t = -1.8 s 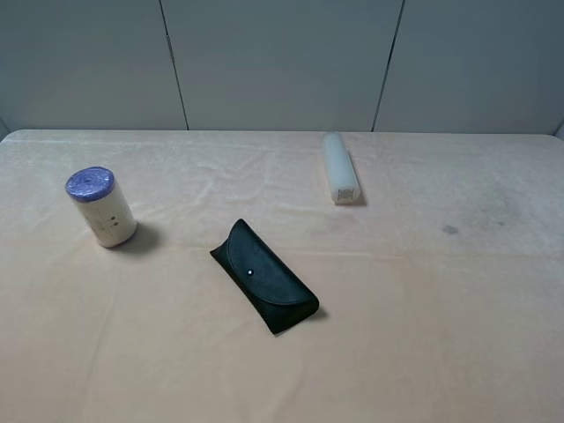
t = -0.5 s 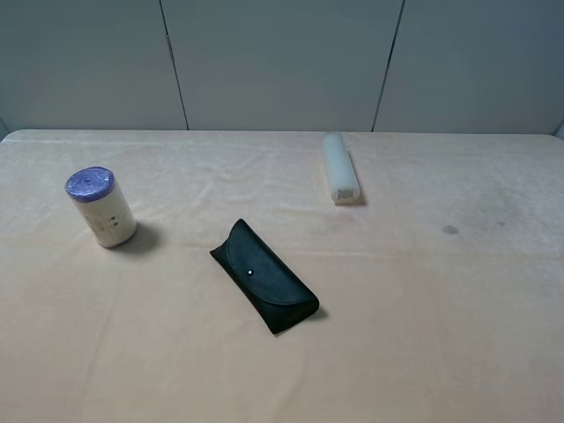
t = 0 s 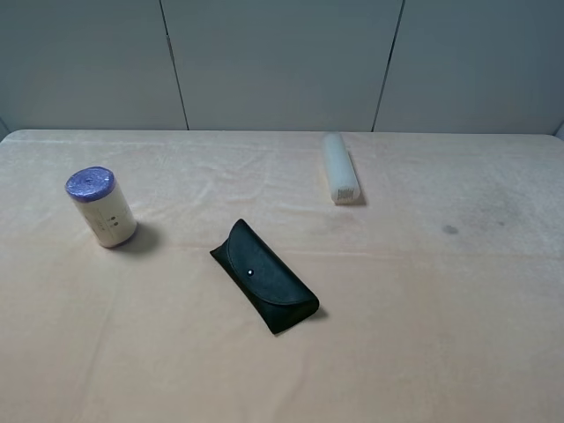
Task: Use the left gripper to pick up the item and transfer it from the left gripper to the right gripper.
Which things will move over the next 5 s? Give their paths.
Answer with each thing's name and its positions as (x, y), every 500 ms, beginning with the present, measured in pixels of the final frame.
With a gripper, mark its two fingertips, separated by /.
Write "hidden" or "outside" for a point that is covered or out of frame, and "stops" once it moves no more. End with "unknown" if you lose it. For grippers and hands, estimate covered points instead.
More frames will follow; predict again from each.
white roll with purple ends: (102, 208) (102, 208) (102, 208) (102, 208) (102, 208) (102, 208) (110, 197) (133, 158) (155, 120) (229, 139) (308, 163)
left gripper: outside outside outside outside (45, 191)/(119, 199) (67, 202)/(130, 209) (80, 183)/(131, 188) (97, 144)/(151, 144) (114, 105)/(172, 100) (186, 123)/(245, 115) (262, 146)/(324, 135)

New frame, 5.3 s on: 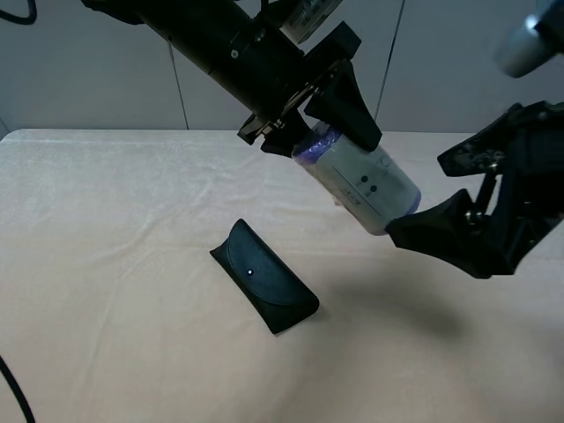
white roll with purple ends: (358, 179) (361, 173) (363, 171) (363, 170) (363, 168) (363, 163) (364, 165) (365, 173) (367, 181) stops
left gripper: (311, 160)/(374, 148) (316, 157)/(380, 144) (318, 155)/(382, 142) (319, 155)/(383, 141) (314, 151)/(381, 126) (304, 143)/(378, 100) (190, 85)/(250, 37) outside outside outside outside
right gripper: (388, 231)/(440, 162) (352, 224)/(404, 157) (332, 212)/(384, 149) (340, 203)/(377, 154) (340, 204)/(377, 155) (341, 205)/(377, 156) (341, 207)/(378, 157) (343, 213)/(380, 163) (346, 220)/(382, 171) stops

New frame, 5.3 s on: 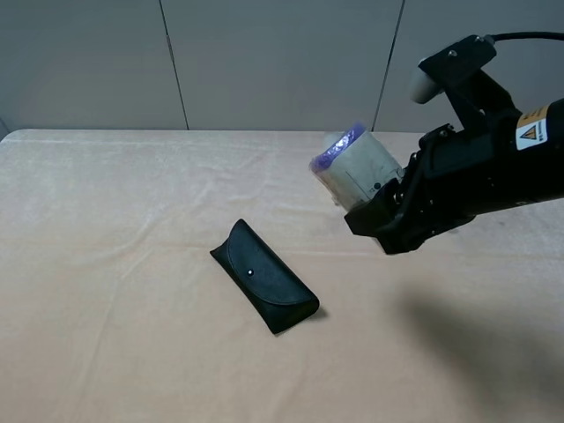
white roll with purple ends: (370, 181) (417, 191) (455, 202) (449, 213) (445, 230) (443, 239) stops
right gripper: (346, 219)/(384, 171) (391, 219)/(432, 187) (429, 220)/(472, 202) (425, 231)/(467, 214) (421, 240)/(472, 228) (420, 237)/(481, 229) (462, 192)/(541, 184) (545, 179)/(562, 175) outside outside outside

